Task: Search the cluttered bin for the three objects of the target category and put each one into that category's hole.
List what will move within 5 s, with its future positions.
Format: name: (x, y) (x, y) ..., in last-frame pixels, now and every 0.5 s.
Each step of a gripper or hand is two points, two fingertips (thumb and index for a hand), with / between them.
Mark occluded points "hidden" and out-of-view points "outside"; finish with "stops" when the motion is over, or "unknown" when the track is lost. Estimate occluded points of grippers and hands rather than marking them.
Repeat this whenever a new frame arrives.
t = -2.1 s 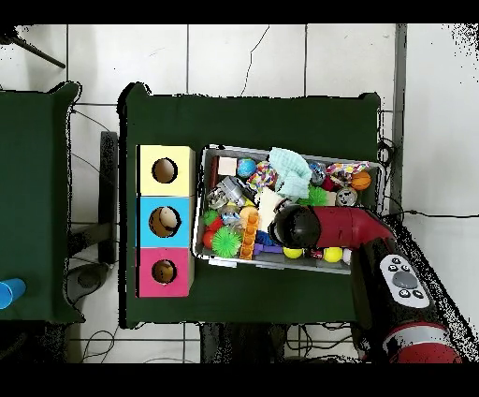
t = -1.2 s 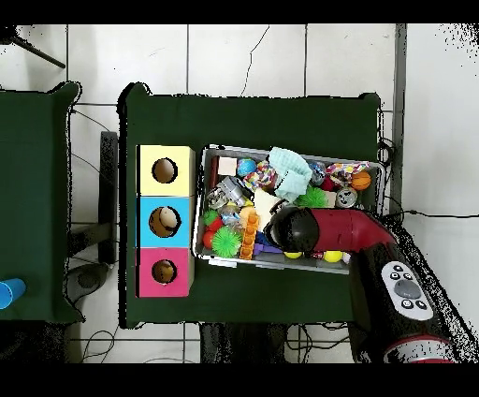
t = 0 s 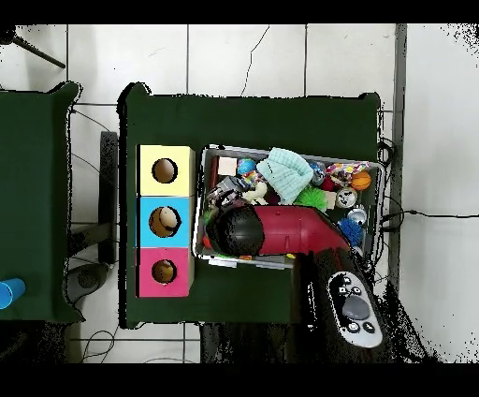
cream cloth: (253, 202) (238, 201) (236, 201) (239, 201) (242, 200) (242, 200) (235, 203) (229, 204) (230, 204) (236, 205) (244, 206)
gripper: (240, 204)/(240, 204) (219, 205)/(219, 205) (221, 207)/(221, 207) (231, 205)/(231, 205) (230, 199)/(240, 209) (233, 193)/(243, 204) (239, 181)/(249, 194) (246, 183)/(256, 195) (259, 200)/(269, 209) (263, 198)/(273, 206) (277, 199)/(287, 208)

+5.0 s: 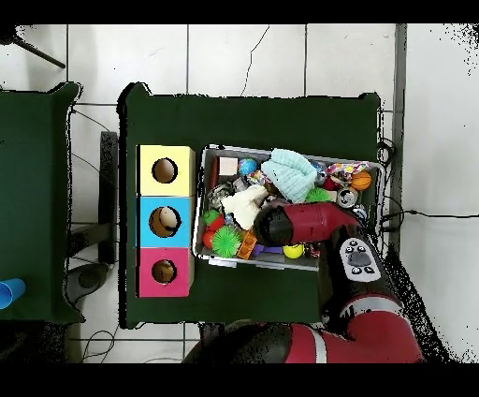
cream cloth: (245, 206) (250, 207) (253, 207) (260, 207) (271, 207) (273, 207) (272, 206) (264, 207) (254, 207) (237, 206) (232, 211)
mint cloth: (290, 174) (293, 175) (294, 175) (297, 174) (300, 173) (298, 171) (296, 170) (290, 167) (280, 168) (267, 173) (257, 181)
purple spiky ball: hidden hidden hidden hidden hidden hidden (296, 216) hidden hidden hidden (284, 201)
colourful dotted cloth: (259, 177) (262, 178) (265, 178) (268, 178) (272, 178) (271, 178) (270, 178) (267, 178) (259, 176) (245, 173) (243, 171)
gripper: (277, 200)/(288, 208) (290, 195)/(301, 203) (294, 195)/(305, 202) (311, 195)/(323, 204) (330, 195)/(342, 203) (324, 188)/(333, 199) (319, 189)/(320, 191) (305, 186)/(305, 186) (280, 190)/(280, 190) (245, 196)/(245, 196) (229, 201)/(229, 201)

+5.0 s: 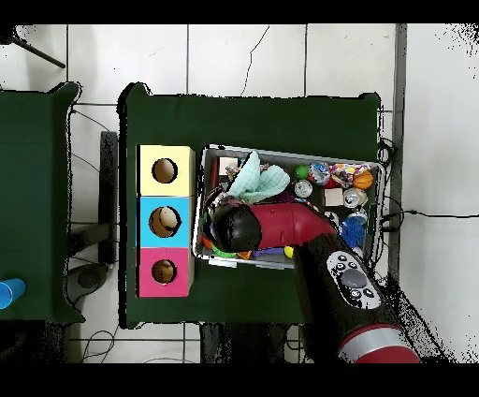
mint cloth: (257, 181) (257, 181) (266, 179) (275, 177) (277, 176) (277, 178) (276, 181) (278, 181) (278, 180) (278, 180) (280, 183)
purple spiky ball: (284, 201) (284, 201) hidden hidden hidden (292, 206) (292, 206) (293, 207) (296, 204) (299, 199) (306, 197)
colourful dotted cloth: (243, 171) (245, 171) (247, 170) (250, 170) stops
colourful dotted cloth: (305, 210) (305, 210) hidden hidden hidden (305, 210) (308, 210) (310, 210) (317, 207) (324, 206) (332, 200)
small soccer ball: (329, 221) (329, 221) (329, 221) hidden hidden hidden (329, 221) (331, 221) (335, 217) (340, 213) (350, 212)
wooden cube: (333, 197) (333, 197) (333, 197) (333, 197) (333, 197) (333, 197) (333, 197) (333, 197) (333, 197) (337, 191) (342, 188)
gripper: (229, 201)/(229, 201) (231, 205)/(231, 205) (234, 192)/(244, 200) (249, 188)/(260, 198) (268, 196)/(278, 208) (273, 202)/(283, 214) (276, 216)/(287, 226) (286, 225)/(296, 234) (296, 211)/(307, 219) (303, 204)/(315, 211) (317, 200)/(329, 206)

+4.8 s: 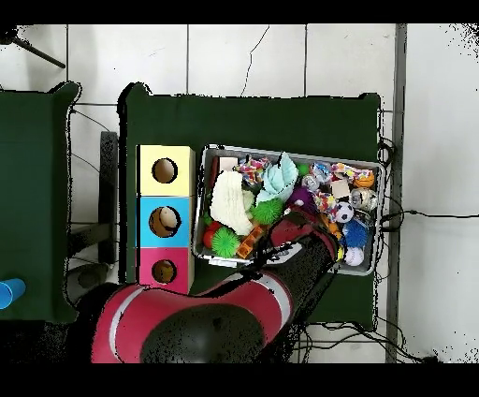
mint cloth: (278, 181) (283, 186) (286, 187) (287, 187) (285, 187) (282, 185) (280, 184) (281, 184) stops
purple spiky ball: (302, 198) (312, 195) (309, 203) (309, 203) (305, 205) (296, 206) (285, 210) (283, 214) (299, 208) stops
colourful dotted cloth: (326, 204) (339, 196) (334, 201) (335, 200) (331, 199) (330, 201) (330, 202) stops
small soccer ball: (343, 212) (361, 213) (352, 219) (356, 219) (361, 220) stops
orange toy brick: (251, 241) (253, 239) (254, 240) (254, 240) (254, 240) (252, 240) (249, 242) (249, 243) hidden (254, 232) (256, 232)
blue spiky ball: (355, 234) (352, 234) (353, 237) hidden hidden (345, 228) (343, 229) (341, 231) (341, 234) (346, 234) hidden
gripper: (310, 202)/(322, 208) (331, 199)/(343, 207) (340, 214)/(350, 223) (344, 216)/(349, 229) (317, 213)/(321, 226) (297, 221)/(302, 233) (281, 223)/(288, 235) (276, 229)/(286, 239) (266, 219)/(277, 229) (301, 225)/(313, 235) (332, 223)/(344, 232)

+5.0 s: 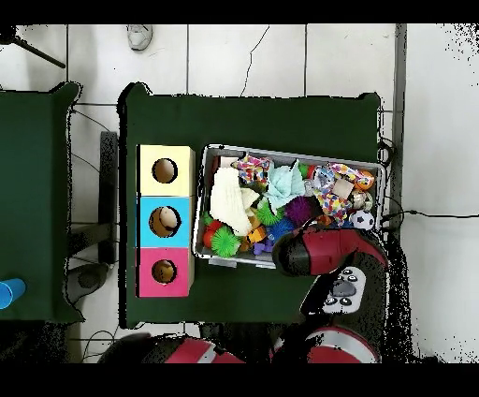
purple spiky ball: (299, 209) (298, 208) (298, 208) (298, 208) (298, 208) (299, 208) (293, 208) (286, 204) (294, 206) stops
colourful dotted cloth: (333, 204) (334, 203) (335, 198) (334, 199) (334, 199) (328, 199) (311, 199) (301, 195) (318, 213) (321, 218) (321, 219)
blue spiky ball: hidden hidden (352, 236) hidden hidden hidden (342, 228) stops
gripper: (330, 225)/(342, 234) (343, 213)/(356, 221) (345, 202)/(357, 210) (346, 201)/(357, 208) (352, 206)/(352, 206) (340, 211)/(340, 211) (311, 214)/(311, 214) (300, 207)/(300, 207) (284, 208)/(287, 213) (267, 212)/(275, 224) (277, 217)/(286, 229)

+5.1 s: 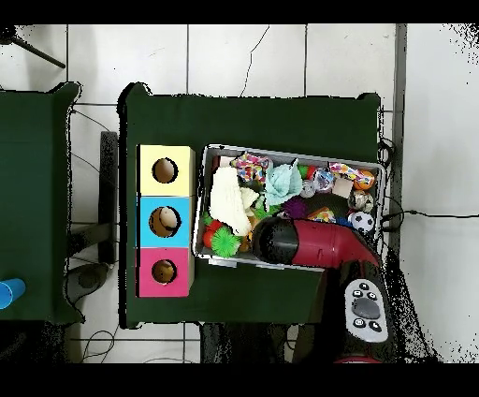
colourful dotted cloth: (321, 219) (320, 221) (314, 225) (314, 225) (314, 225) (314, 225) (314, 225) (316, 228) (311, 228) (299, 229) (293, 221)
small soccer ball: (362, 222) (362, 222) (364, 222) (362, 223) (364, 220) (364, 220) (364, 219) (363, 224) (359, 228) (356, 231) (356, 232)
blue spiky ball: (342, 228) (342, 228) hidden hidden hidden hidden hidden hidden hidden (329, 227) (327, 227)
human hand: outside outside outside outside outside outside outside outside (1, 132)/(6, 164) (0, 178)/(1, 201) (0, 238)/(1, 264)
gripper: (291, 221)/(300, 232) (341, 221)/(353, 231) (348, 201)/(361, 209) (344, 200)/(356, 208) (344, 198)/(355, 206) (345, 197)/(356, 203) (349, 197)/(349, 197) (343, 226)/(343, 226) (327, 225)/(327, 225) (311, 231)/(311, 231) (309, 221)/(318, 225)

